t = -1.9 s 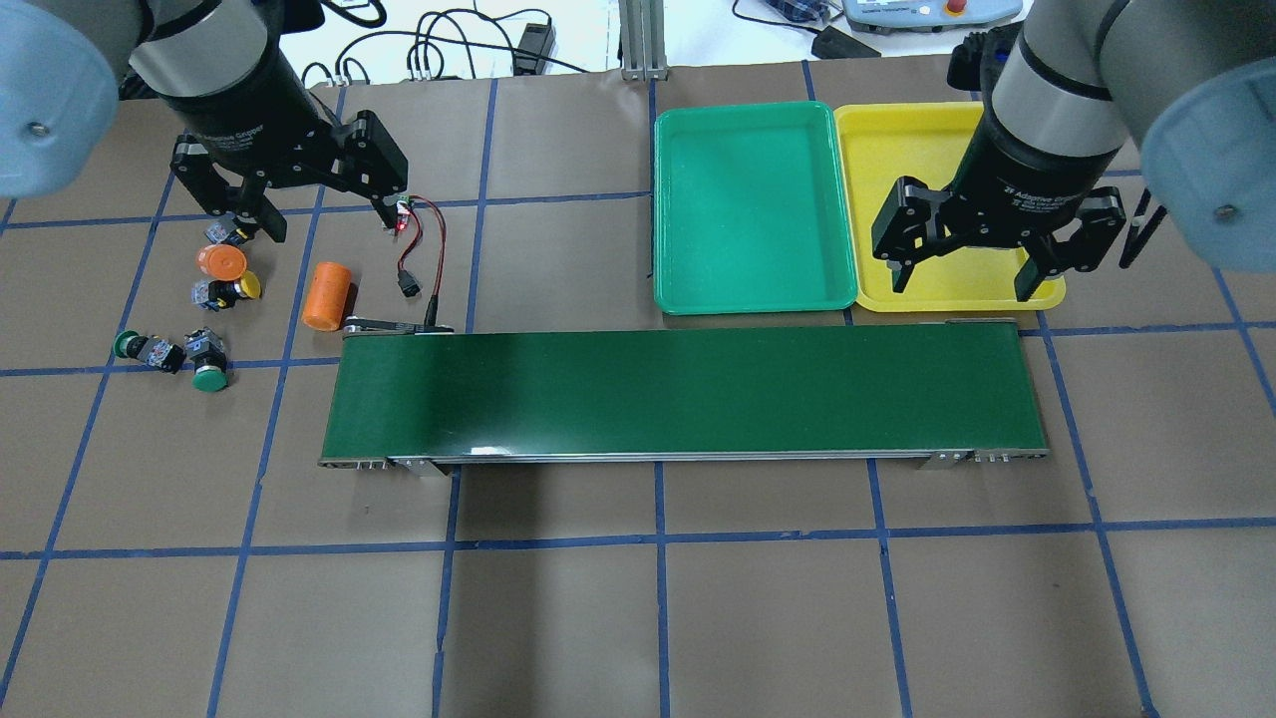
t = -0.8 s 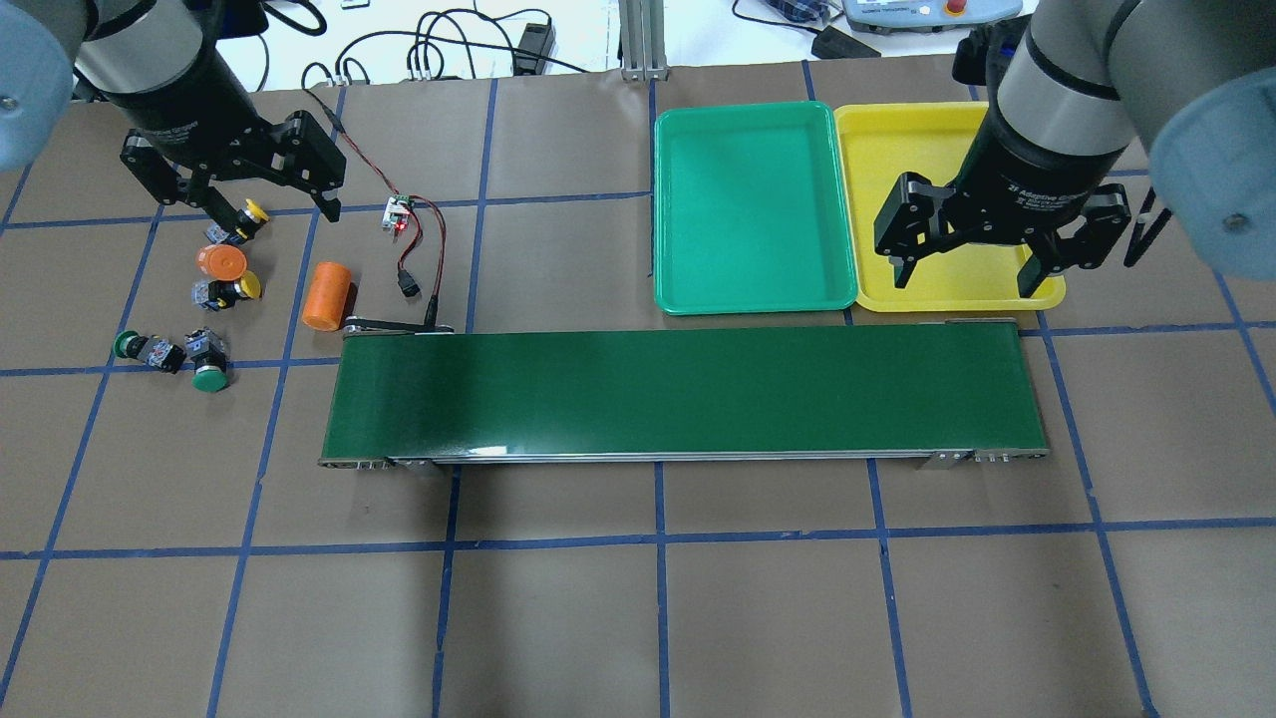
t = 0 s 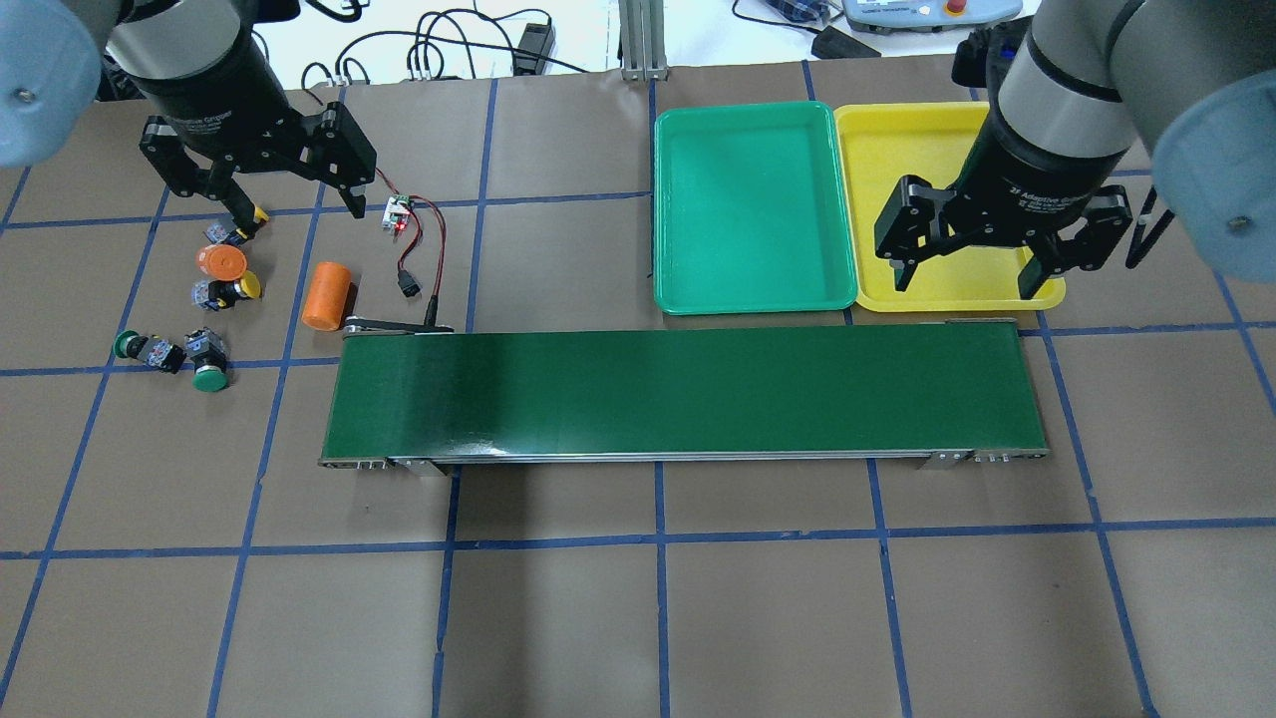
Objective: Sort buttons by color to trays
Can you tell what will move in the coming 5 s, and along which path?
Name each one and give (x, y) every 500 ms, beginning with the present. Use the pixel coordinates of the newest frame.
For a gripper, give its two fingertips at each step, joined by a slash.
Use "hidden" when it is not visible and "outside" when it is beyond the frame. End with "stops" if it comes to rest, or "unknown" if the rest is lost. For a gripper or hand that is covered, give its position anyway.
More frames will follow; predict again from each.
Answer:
plain orange cylinder: (327, 295) (327, 295) (327, 295) (327, 295) (327, 295) (327, 295) (327, 295) (320, 280) (355, 273) (385, 325) (417, 359)
robot's left gripper: (256, 218)/(358, 210) (256, 218)/(358, 210) (251, 217)/(354, 210) (253, 203)/(339, 198) (282, 219)/(349, 219) (300, 262)/(360, 264) (326, 298)/(362, 298) (312, 265)/(345, 267) (357, 262)/(382, 280) (403, 318)/(414, 348) (428, 352)/(435, 383)

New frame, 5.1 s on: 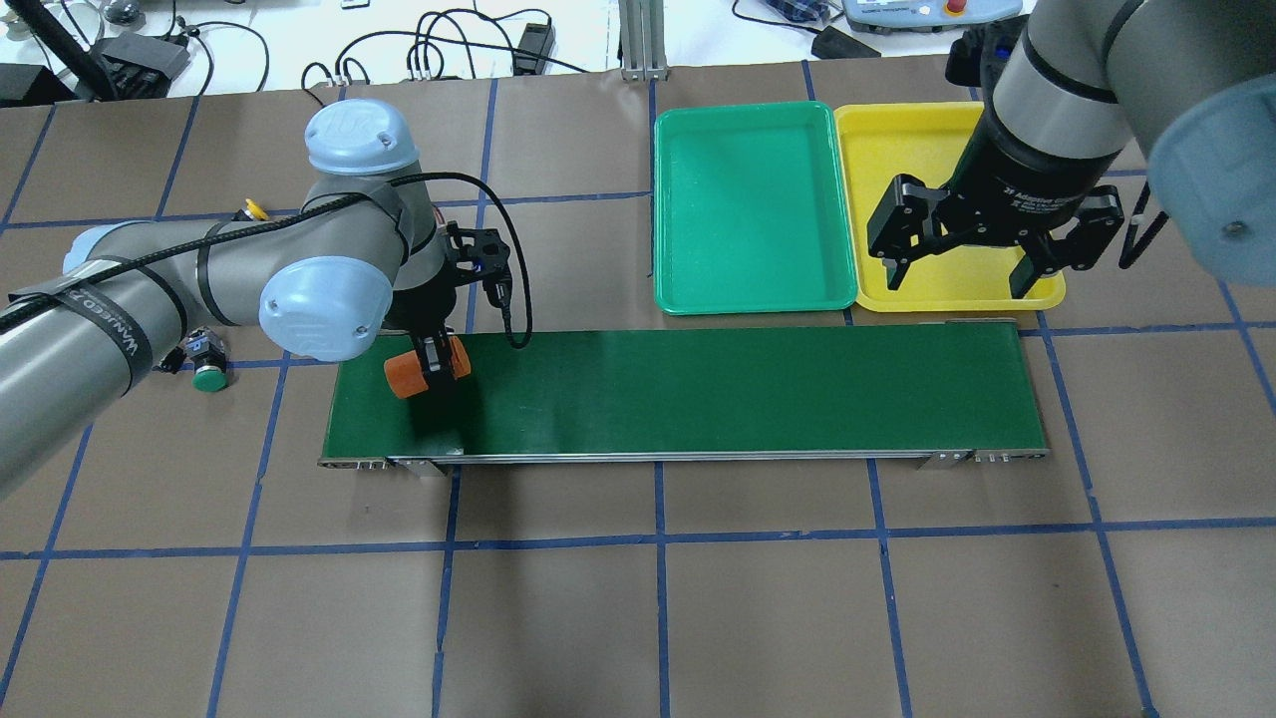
plain orange cylinder: (427, 367) (451, 372) (478, 392) (493, 392) (509, 393) (524, 391) (538, 391) (553, 391) (570, 391) (585, 391) (604, 391)
orange cylinder with white numbers: hidden hidden hidden (223, 263) (223, 263) (223, 263) (223, 263) (224, 261) (229, 253) (280, 273) (367, 332)
robot's left gripper: (440, 357)/(447, 388) (458, 342)/(469, 386) (385, 289)/(413, 334) (214, 249)/(278, 265) (185, 240)/(255, 217) (195, 240)/(259, 210) (188, 264)/(249, 233) (211, 270)/(252, 249) (221, 265)/(254, 245) (282, 306)/(316, 281) (374, 366)/(400, 339)

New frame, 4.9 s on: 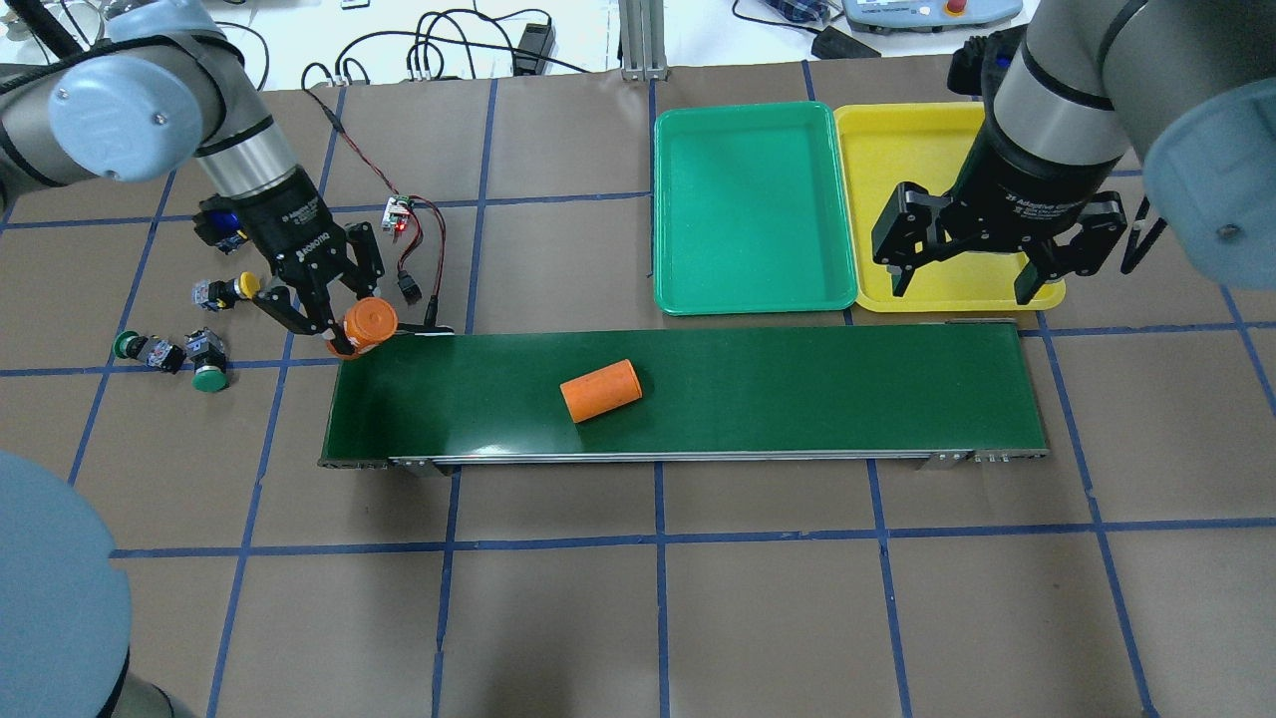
plain orange cylinder: (600, 391) (617, 390) (633, 386) (647, 379) (663, 379) (679, 381) (696, 381) (714, 381) (729, 381) (743, 381) (760, 381)
orange cylinder with white numbers: (363, 325) (378, 351) (394, 371) (414, 382) (432, 385) (448, 383) (463, 383) (480, 383) (495, 383) (508, 383) (524, 383)
large green push button: (207, 361) (207, 361) (207, 361) (207, 361) (207, 361) (207, 361) (207, 361) (232, 349) (261, 334) (301, 323) (349, 343)
robot's left gripper: (356, 354)/(384, 328) (376, 384)/(400, 357) (368, 386)/(401, 353) (310, 358)/(372, 315) (159, 345)/(236, 313) (166, 344)/(235, 324) (185, 361)/(247, 345) (205, 361)/(228, 355) (226, 343)/(250, 337) (312, 329)/(337, 325) (383, 358)/(407, 354)

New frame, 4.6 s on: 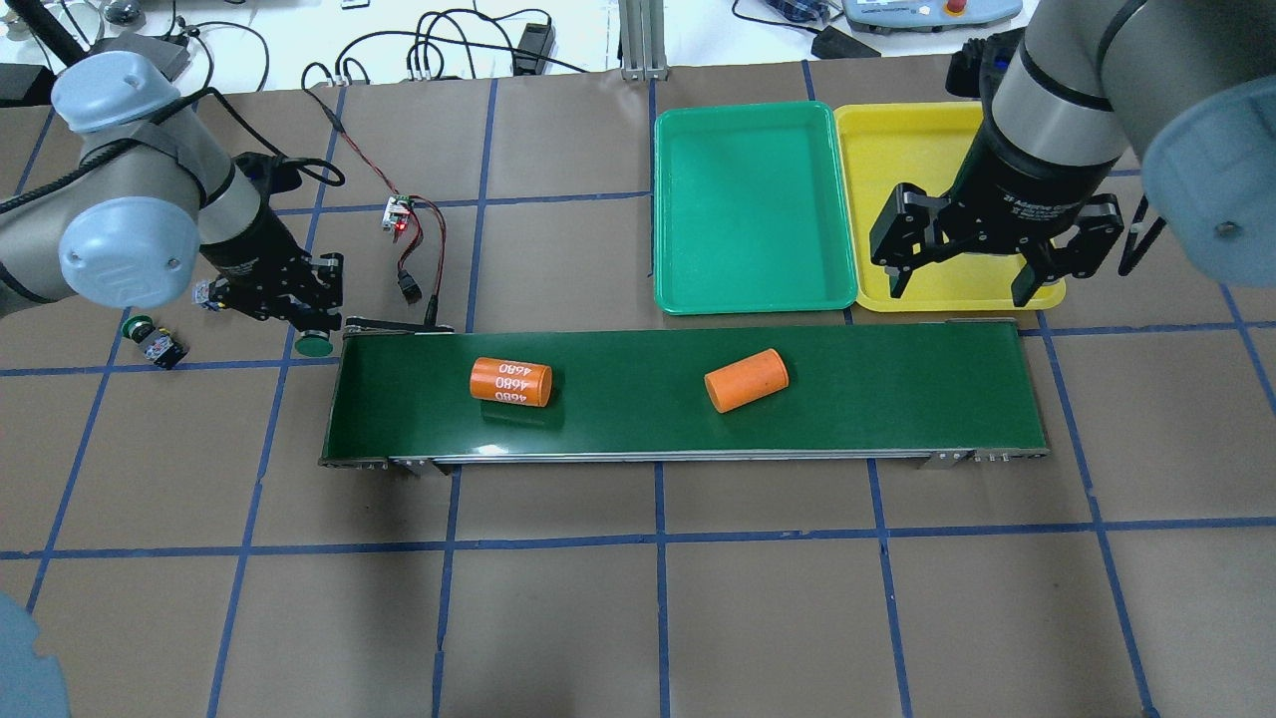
plain orange cylinder: (746, 381) (763, 381) (781, 381) (794, 379) (811, 379) (826, 379) (843, 378) (863, 377) (879, 377) (892, 377) (907, 374)
orange cylinder with white numbers: (510, 383) (527, 383) (544, 383) (559, 383) (573, 381) (588, 381) (604, 381) (623, 381) (640, 381) (653, 381) (668, 381)
large green push button: (313, 323) (358, 348) (403, 373) (423, 375) (438, 375) (452, 375) (469, 375) (488, 375) (502, 375) (515, 375) (531, 375)
robot's left gripper: (331, 334)/(356, 329) (389, 366)/(413, 362) (379, 374)/(426, 367) (270, 311)/(345, 298) (167, 302)/(241, 282) (102, 308)/(173, 282) (81, 322)/(150, 293) (78, 329)/(147, 297) (87, 341)/(154, 307) (113, 357)/(177, 322) (138, 357)/(181, 334)

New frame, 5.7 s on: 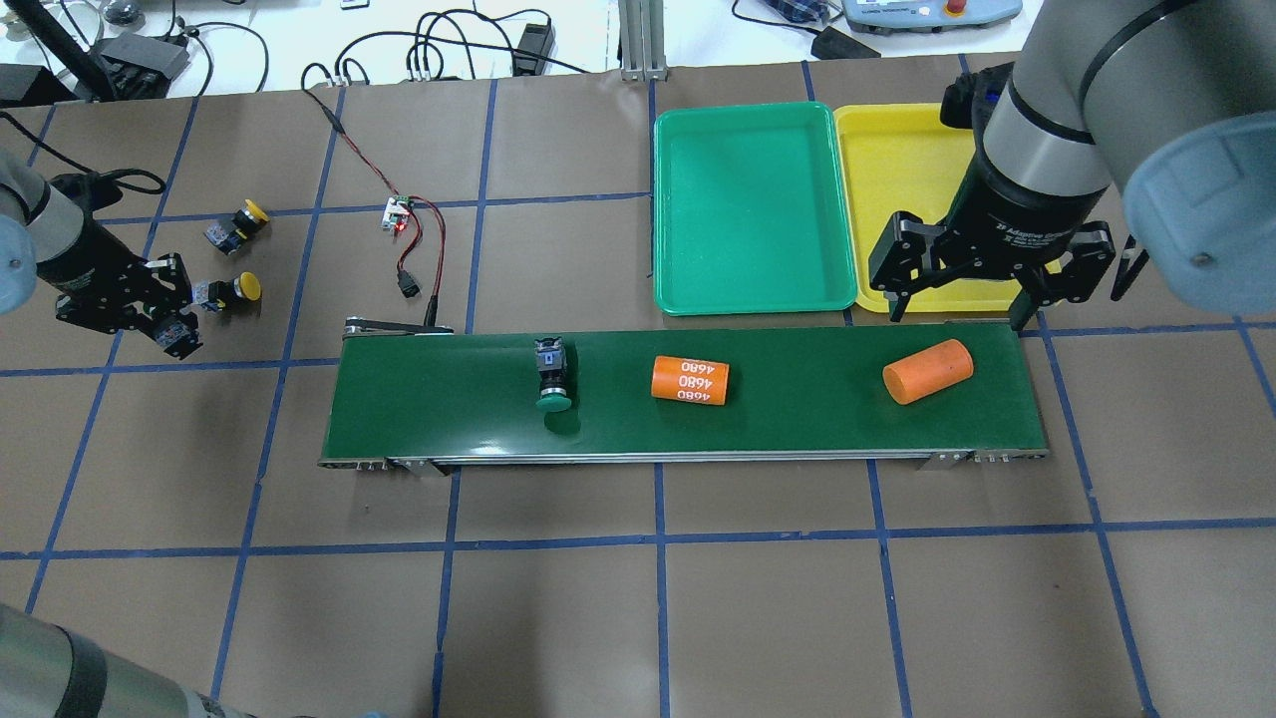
plain orange cylinder: (927, 371) (942, 368) (957, 365) (969, 365) (981, 365) (998, 364) (1015, 362) (1034, 360) (1067, 356) (1090, 354) (1093, 357)
orange cylinder with white numbers: (690, 381) (705, 380) (721, 379) (734, 379) (746, 379) (761, 379) (778, 378) (793, 377) (808, 377) (822, 377) (837, 377)
large green push button: (552, 375) (567, 374) (582, 373) (594, 373) (606, 373) (621, 373) (637, 373) (651, 373) (666, 372) (680, 371) (694, 371)
small green push button: (168, 327) (266, 357) (364, 388) (391, 390) (404, 386) (421, 385) (437, 385) (452, 385) (465, 384) (479, 383) (493, 383)
yellow push button: (227, 291) hidden hidden hidden (227, 291) (227, 291) (227, 291) (228, 291) (231, 291) (241, 294) (263, 301)
robot's left gripper: (168, 336)/(197, 324) (312, 364)/(342, 364) (374, 390)/(403, 395) (374, 379)/(418, 386) (312, 320)/(382, 333) (202, 254)/(250, 287) (156, 257)/(194, 293) (185, 277)/(219, 311) (211, 277)/(242, 308) (222, 288)/(239, 301) (247, 296)/(274, 298)
robot's right gripper: (898, 311)/(1008, 319) (898, 314)/(1008, 322) (897, 314)/(1007, 323) (897, 314)/(1007, 323) (897, 314)/(1006, 323) (897, 316)/(1007, 324) (897, 316)/(1007, 324) (897, 314)/(1006, 322) (895, 314)/(1003, 323) (888, 315)/(994, 323) (879, 306)/(981, 314)

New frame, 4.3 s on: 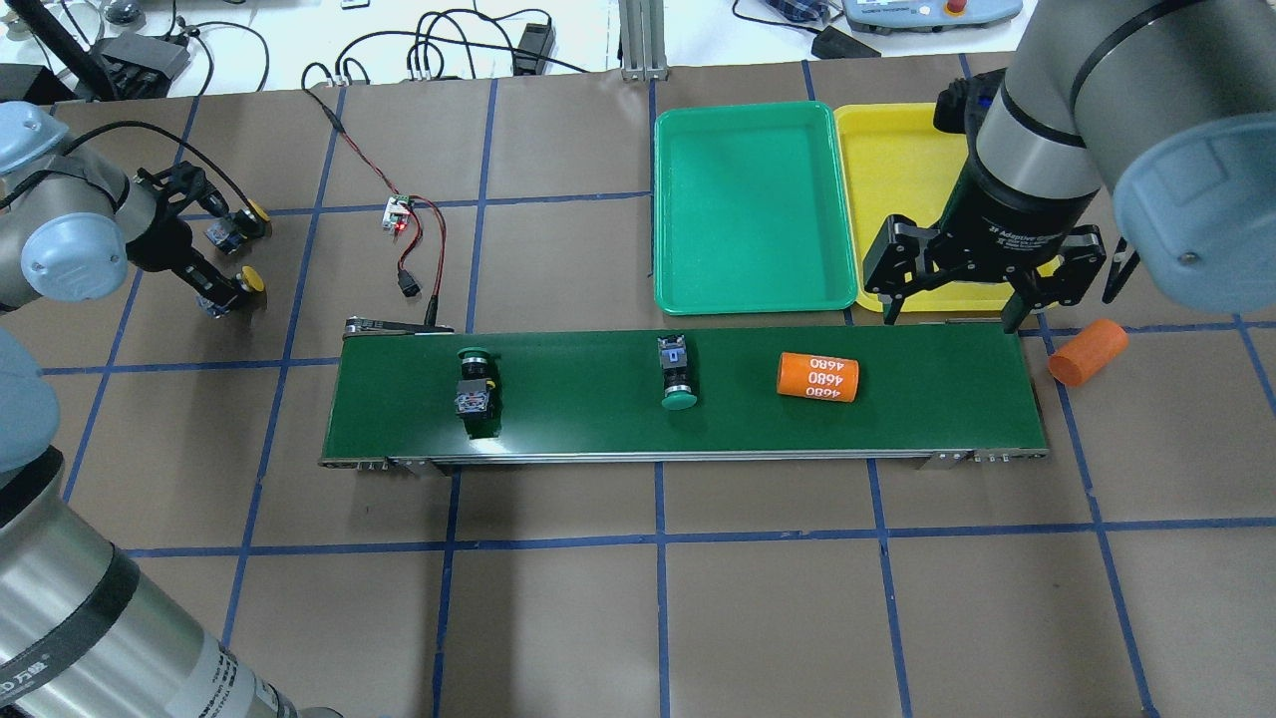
orange cylinder with white numbers: (817, 377) (832, 377) (847, 377) (867, 376) (883, 375) (901, 375) (918, 375) (932, 375) (949, 373) (962, 373) (980, 372)
large green push button: (676, 371) (690, 371) (704, 371) (722, 371) (739, 371) (756, 371) (772, 371) (785, 369) (786, 337) (772, 270) (771, 223)
small green push button: (475, 383) (488, 383) (502, 383) (521, 383) (538, 383) (554, 383) (569, 383) (584, 381) (598, 381) (613, 381) (630, 381)
yellow push button: (233, 291) (255, 299) (283, 311) (361, 370) (406, 399) (423, 393) (437, 393) (452, 393) (468, 391) (481, 391) (497, 391)
yellow push button: (237, 225) (237, 225) (237, 225) hidden hidden hidden (237, 225) (237, 225) (237, 226) (240, 228) (272, 247)
robot's left gripper: (225, 286)/(242, 302) (224, 291)/(248, 296) (298, 336)/(329, 332) (380, 385)/(413, 377) (373, 397)/(424, 384) (283, 308)/(359, 294) (189, 222)/(256, 233) (180, 213)/(226, 239) (207, 215)/(247, 240) (227, 228)/(250, 241) (249, 242)/(271, 245)
robot's right gripper: (892, 315)/(999, 323) (884, 314)/(988, 322) (853, 294)/(949, 300) (812, 303)/(902, 308) (763, 322)/(845, 322) (744, 347)/(823, 347) (738, 366)/(814, 367) (768, 370)/(798, 371) (771, 340)/(799, 340) (756, 256)/(783, 257) (749, 212)/(774, 212)

